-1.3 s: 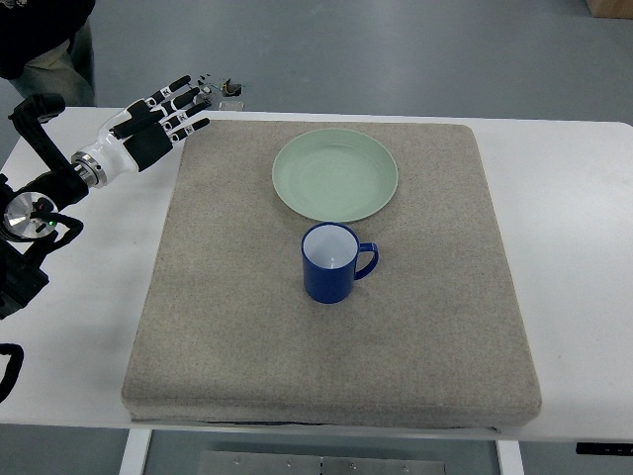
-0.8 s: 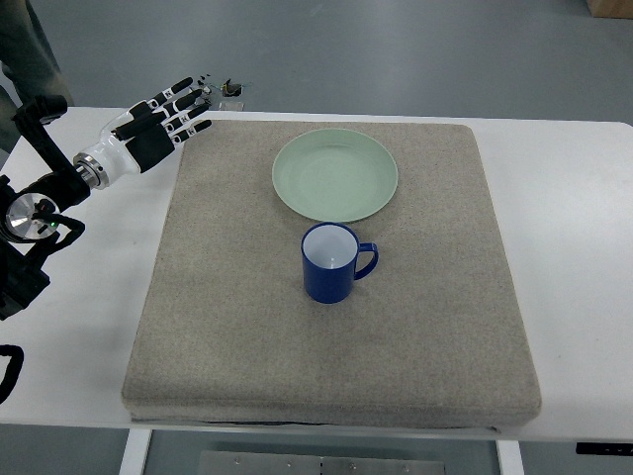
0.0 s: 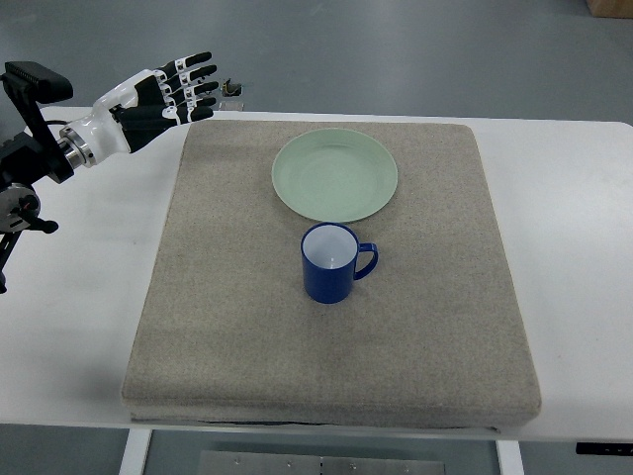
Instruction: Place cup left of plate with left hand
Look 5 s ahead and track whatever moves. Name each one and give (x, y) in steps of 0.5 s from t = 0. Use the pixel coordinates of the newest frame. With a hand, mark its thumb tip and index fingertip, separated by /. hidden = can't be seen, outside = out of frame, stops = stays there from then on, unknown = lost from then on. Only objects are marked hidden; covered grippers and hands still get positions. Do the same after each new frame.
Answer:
blue mug: (334, 262) (334, 262) (334, 262) (335, 262) (335, 263) (328, 255) (292, 209) (255, 163) (220, 151) (207, 161) (211, 167)
black and white robot hand: (176, 122)/(210, 55) (255, 213)/(277, 134) (293, 262)/(316, 183) (319, 292)/(345, 216) (335, 293)/(360, 220) (331, 277)/(354, 215) (299, 226)/(315, 169) (266, 175)/(275, 123) (236, 159)/(236, 113) (226, 165)/(221, 123) (231, 177)/(218, 122)

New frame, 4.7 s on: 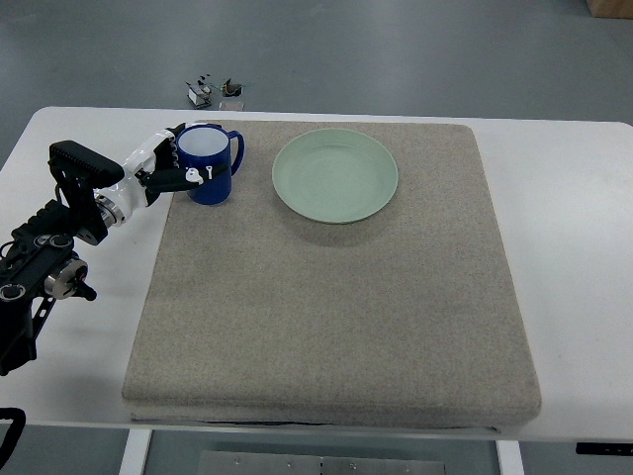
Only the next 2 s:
black and white robot hand: (226, 168)/(221, 127) (233, 182)/(217, 119) (206, 138)/(187, 74) (166, 82)/(162, 35) (118, 74)/(154, 36)

